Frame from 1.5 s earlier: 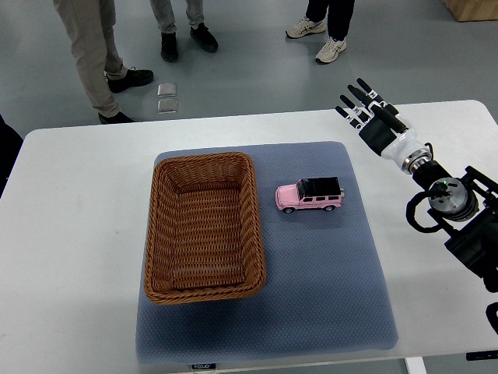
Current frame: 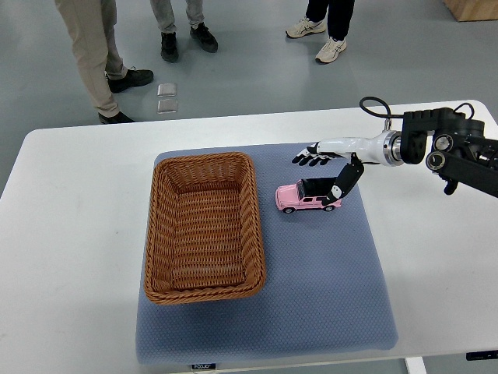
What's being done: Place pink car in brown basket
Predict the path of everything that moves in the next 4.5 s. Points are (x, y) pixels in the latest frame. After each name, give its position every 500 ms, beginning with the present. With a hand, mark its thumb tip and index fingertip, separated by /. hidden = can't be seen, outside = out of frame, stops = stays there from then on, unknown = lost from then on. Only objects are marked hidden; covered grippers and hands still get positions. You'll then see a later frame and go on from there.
pink toy car: (310, 195) (310, 195) (313, 188) (306, 164) (260, 163) (206, 200) (195, 219) (202, 224) stops
black and white robot hand: (326, 202)/(293, 161) (326, 206)/(302, 172) (329, 201)/(310, 169) (324, 176)/(306, 144) (281, 175)/(261, 141) (227, 210)/(205, 177) (215, 227)/(192, 198) (217, 204)/(193, 171) (261, 151)/(237, 112) (353, 112)/(326, 79)

